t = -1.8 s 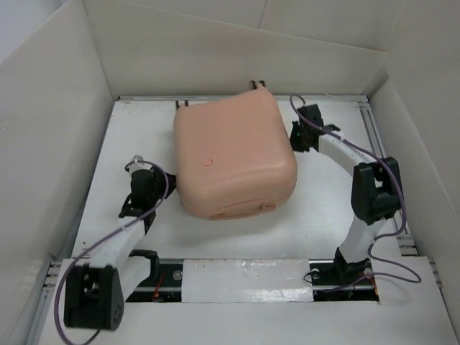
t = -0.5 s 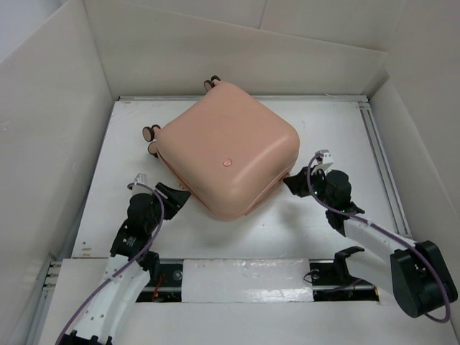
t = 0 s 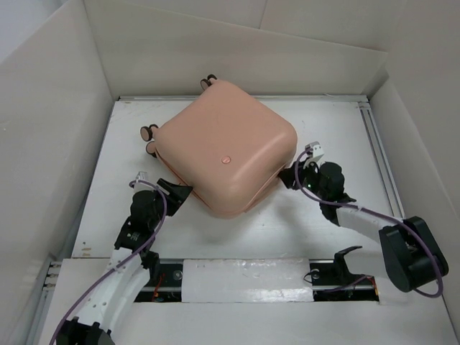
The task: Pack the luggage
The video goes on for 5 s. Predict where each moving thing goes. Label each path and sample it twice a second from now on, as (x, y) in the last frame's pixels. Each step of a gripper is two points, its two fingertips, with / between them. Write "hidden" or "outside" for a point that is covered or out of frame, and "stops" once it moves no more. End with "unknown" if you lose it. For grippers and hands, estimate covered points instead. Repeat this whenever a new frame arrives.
pink hard-shell suitcase: (224, 147) (221, 145) (225, 148) (243, 171) (257, 130) (255, 131) (255, 131) (259, 130) stops
robot's left gripper: (183, 197)/(191, 188) (188, 187)/(190, 185) (184, 183)/(185, 181) (180, 181)/(181, 180) (197, 197)/(198, 197) (229, 191)/(230, 191) (217, 181)/(218, 181) (227, 185)/(228, 184) (195, 171)/(204, 163) (189, 129)/(199, 111) (187, 89)/(197, 71)
robot's right gripper: (277, 172)/(282, 170) (275, 170)/(275, 170) (246, 199)/(246, 199) (219, 231)/(219, 231) (273, 185)/(273, 185) (269, 188)/(269, 188) (257, 194)/(257, 194) (195, 221)/(195, 221) (239, 190)/(246, 187) (316, 127)/(334, 136) (325, 110)/(340, 121)

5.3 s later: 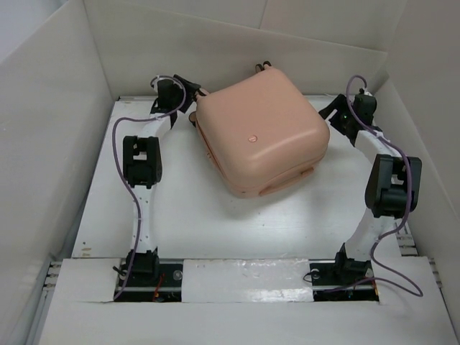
pink hard-shell suitcase: (259, 130) (261, 167) (263, 204) (244, 190) (217, 170) (215, 157) (213, 144) (211, 140) stops
robot's left gripper: (193, 100)/(200, 86) (175, 135)/(175, 132) (175, 167)/(175, 166) (180, 144)/(182, 142) (147, 111)/(148, 108) (143, 135)/(143, 133) (159, 162)/(160, 161) (167, 189)/(170, 184) (171, 188)/(175, 182) (170, 186)/(173, 182) (169, 192)/(175, 182)
robot's right gripper: (319, 114)/(331, 123) (289, 135)/(302, 140) (249, 117)/(265, 117) (310, 168)/(314, 168) (287, 202)/(295, 196) (264, 209)/(269, 208) (269, 157)/(278, 156) (230, 224)/(237, 218) (217, 208)/(230, 203) (223, 204)/(223, 204) (246, 193)/(246, 193)

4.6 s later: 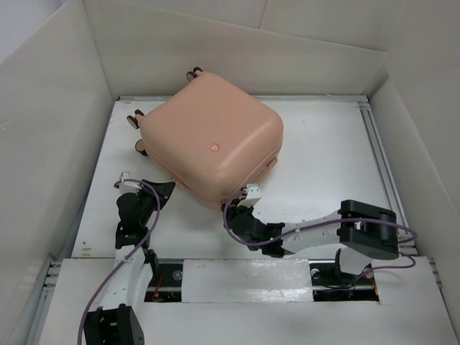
pink hard-shell suitcase: (210, 138) (210, 138) (210, 138) (220, 139) (230, 141) (241, 143) stops
robot's left gripper: (170, 186)/(172, 182) (168, 188)/(173, 179) (168, 183)/(172, 177) (169, 185)/(173, 180) (166, 182)/(172, 175) (160, 173)/(170, 158) (164, 167)/(173, 150) (163, 159)/(170, 145) (168, 176)/(172, 172) (212, 199)/(222, 197) (214, 191)/(223, 188)
robot's right gripper: (223, 204)/(223, 204) (254, 190)/(255, 190) (252, 181)/(263, 183) (272, 165)/(272, 165) (303, 158)/(317, 165) (297, 173)/(308, 177) (287, 192)/(297, 193) (277, 205)/(285, 202) (273, 212)/(280, 209) (268, 210)/(276, 206) (273, 206)/(273, 206)

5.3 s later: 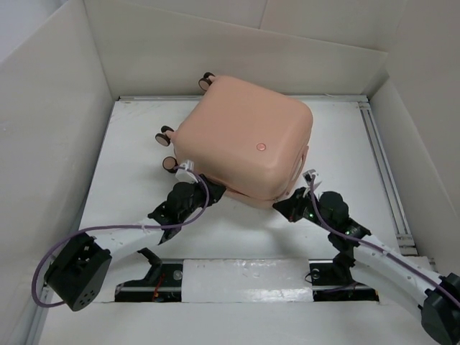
pink hard-shell suitcase: (241, 141) (252, 140) (254, 142) (254, 142) (255, 144) (255, 144) (255, 144) (252, 147) (243, 149) (229, 149) (229, 149)
robot's left gripper: (218, 188)/(224, 186) (219, 183)/(221, 182) (212, 181)/(213, 181) (213, 184)/(214, 183) (186, 156)/(201, 146) (179, 127)/(185, 109) (188, 106)/(190, 89) (188, 102)/(187, 94) (158, 140)/(156, 132) (149, 161)/(153, 153) (151, 166)/(156, 158)
robot's right gripper: (272, 205)/(272, 205) (249, 213)/(249, 213) (223, 209)/(223, 209) (208, 205)/(216, 203) (256, 181)/(269, 180) (253, 195)/(267, 191) (251, 206)/(264, 200) (268, 200)/(282, 199) (278, 166)/(290, 170) (278, 176)/(286, 175) (272, 210)/(283, 209)

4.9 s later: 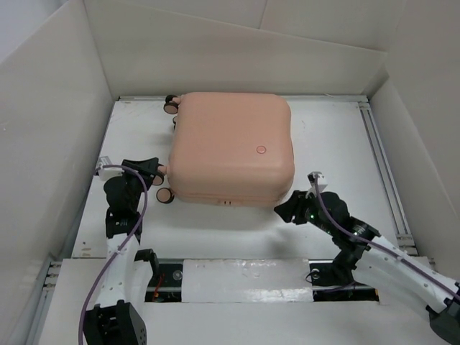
pink hard-shell suitcase: (229, 149) (229, 148) (229, 148) (229, 149) (229, 151) (224, 150) (237, 149) (247, 149) (242, 147) (232, 144) (227, 142)
robot's left gripper: (152, 166)/(156, 158) (152, 164)/(156, 156) (152, 163)/(156, 155) (151, 164)/(155, 156) (151, 168)/(154, 161) (149, 169)/(154, 163) (157, 170)/(162, 166) (184, 179)/(185, 179) (184, 179)/(185, 178) (169, 160)/(177, 146) (159, 136)/(159, 119)
robot's right gripper: (275, 208)/(283, 207) (272, 204)/(283, 202) (274, 200)/(277, 200) (263, 207)/(263, 207) (219, 208)/(219, 208) (192, 212)/(192, 212) (157, 227)/(166, 219) (260, 200)/(261, 199) (327, 177)/(327, 177) (313, 151)/(313, 151) (296, 149)/(306, 151)

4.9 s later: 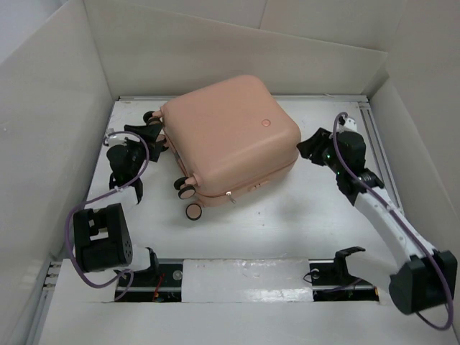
pink hard-shell suitcase: (227, 142) (227, 142) (227, 142) (228, 142) (237, 147) (239, 148) stops
robot's left gripper: (162, 141)/(162, 122) (154, 131)/(152, 112) (151, 115)/(150, 98) (147, 116)/(146, 107) (151, 134)/(151, 130) (154, 162)/(160, 144) (162, 162)/(168, 145) (163, 150)/(167, 137) stops
robot's right gripper: (298, 144)/(308, 148) (282, 183)/(292, 181) (254, 214)/(263, 210) (234, 217)/(246, 211) (236, 211)/(250, 204) (245, 210)/(258, 203) (248, 213)/(261, 207) (249, 216)/(261, 210) (260, 205)/(269, 202) stops

